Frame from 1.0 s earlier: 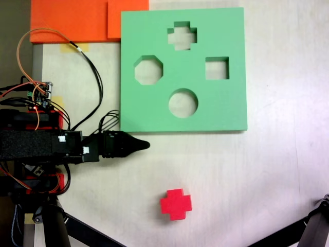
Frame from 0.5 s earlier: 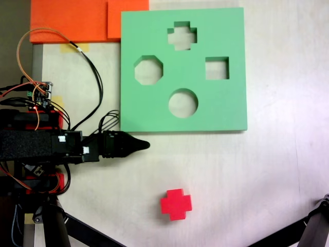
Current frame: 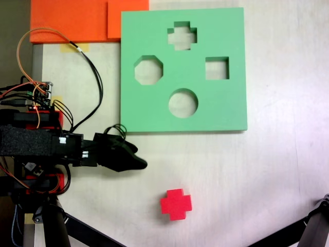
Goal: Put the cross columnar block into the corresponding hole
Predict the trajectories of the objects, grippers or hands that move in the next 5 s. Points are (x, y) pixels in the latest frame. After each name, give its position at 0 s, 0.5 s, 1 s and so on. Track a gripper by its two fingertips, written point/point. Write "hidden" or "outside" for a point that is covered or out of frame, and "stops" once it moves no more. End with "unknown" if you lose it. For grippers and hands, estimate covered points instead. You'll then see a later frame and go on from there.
red cross-shaped block: (176, 204) (176, 204) (176, 204) (176, 204) (174, 201) (172, 196) (169, 191) (174, 148) (184, 73) (176, 49) (180, 38)
black robot gripper: (146, 165)/(137, 150) (134, 194)/(129, 173) (144, 215)/(141, 186) (170, 225)/(166, 191) (178, 224)/(175, 190) (174, 215)/(172, 186) (170, 206)/(170, 183) (172, 163)/(173, 141) (179, 88)/(178, 65) (172, 65)/(171, 43) (175, 54)/(175, 32)

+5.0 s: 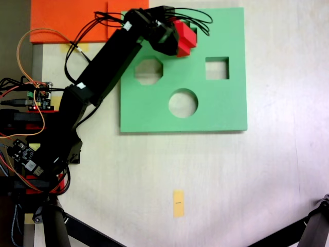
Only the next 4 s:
black robot gripper: (175, 54)/(175, 32) (172, 48)/(173, 27) (177, 49)/(177, 27) (181, 53)/(179, 27) (179, 63)/(174, 27) (167, 121)/(156, 93) (169, 162)/(160, 152) (158, 156)/(153, 151) (149, 151)/(148, 151)

